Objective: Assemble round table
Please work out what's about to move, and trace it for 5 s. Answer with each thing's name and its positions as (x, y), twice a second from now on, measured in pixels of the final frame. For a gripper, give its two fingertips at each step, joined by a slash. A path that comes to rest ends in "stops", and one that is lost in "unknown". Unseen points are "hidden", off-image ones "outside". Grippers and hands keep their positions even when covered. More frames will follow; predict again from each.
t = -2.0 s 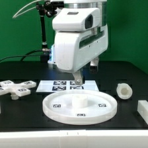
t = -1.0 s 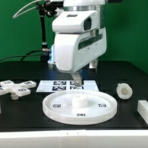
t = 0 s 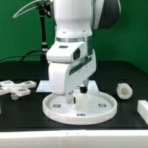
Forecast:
white round tabletop: (80, 107) (80, 107) (80, 108) (84, 111) (89, 114) (96, 115) (102, 117) (103, 117) stops
gripper: (72, 103)/(83, 94) (74, 106)/(84, 96) (76, 104)/(82, 97) (76, 104)/(82, 98) (85, 111)/(91, 104) (97, 116)/(103, 109) (98, 118)/(106, 107) (91, 105)/(102, 95) (97, 92)/(112, 85) (96, 92)/(113, 85) (101, 89)/(124, 85)

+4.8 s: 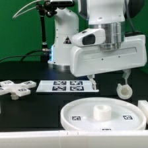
white cylindrical table leg: (124, 91) (124, 91) (124, 91) (124, 91) (124, 91) (124, 91) (124, 91) hidden hidden hidden (118, 75)
gripper: (98, 89)/(121, 85) (101, 88)/(126, 86) (110, 87)/(134, 87) (109, 87)/(133, 86) (110, 86)/(133, 86) (112, 87)/(135, 87) (112, 91)/(135, 92) (113, 94)/(135, 94) (116, 95)/(131, 95) (113, 88)/(127, 87) (113, 78)/(128, 77)

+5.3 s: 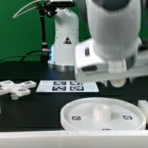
white cylindrical table leg: (118, 79) (121, 75) (122, 71) (118, 75) (104, 80) (105, 83) (105, 86) (104, 90) (103, 93) (102, 95) (102, 96)
gripper: (111, 87)/(127, 85) (113, 78)/(130, 75) (111, 68)/(130, 64) (111, 70)/(130, 67) (96, 71)/(115, 69) (99, 73)/(116, 72) (99, 74)/(115, 73) (97, 79)/(113, 78) (96, 84)/(112, 83) (95, 85)/(113, 84) (90, 78)/(116, 77)

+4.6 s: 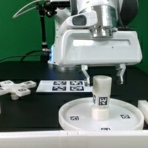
gripper: (92, 85)/(116, 84) (89, 75)/(115, 74) (91, 71)/(117, 69) (94, 81)/(119, 77) (89, 86)/(114, 82) (94, 86)/(110, 82) (94, 85)/(111, 83) (93, 85)/(110, 84) (94, 84)/(109, 85) (101, 83)/(110, 85) (106, 83)/(106, 87)

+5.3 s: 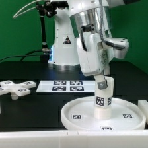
gripper: (107, 83)/(104, 87) (102, 83)/(103, 89) (99, 84)/(113, 88) (99, 83)/(123, 85) (97, 85)/(125, 84) (92, 88)/(119, 83) (95, 89)/(116, 83) (103, 90)/(114, 83) (108, 91)/(109, 84) (109, 91)/(104, 85) (108, 90)/(103, 86)

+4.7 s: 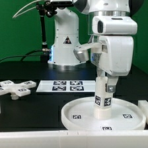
white round tabletop: (103, 116) (103, 117) (101, 117) (98, 116) (97, 116) (98, 116) (101, 116) (103, 116) stops
white cylindrical table leg: (104, 96) (103, 96) (101, 96) (98, 96) (97, 96) (98, 96) (99, 96) (101, 97) (102, 97) stops
gripper: (110, 91)/(102, 85) (107, 90)/(102, 86) (101, 90)/(100, 86) (96, 90)/(102, 86) (90, 90)/(103, 87) (89, 90)/(105, 88) (89, 89)/(106, 89) (93, 88)/(108, 89) (97, 88)/(107, 90) (103, 87)/(105, 91) (103, 87)/(105, 91)

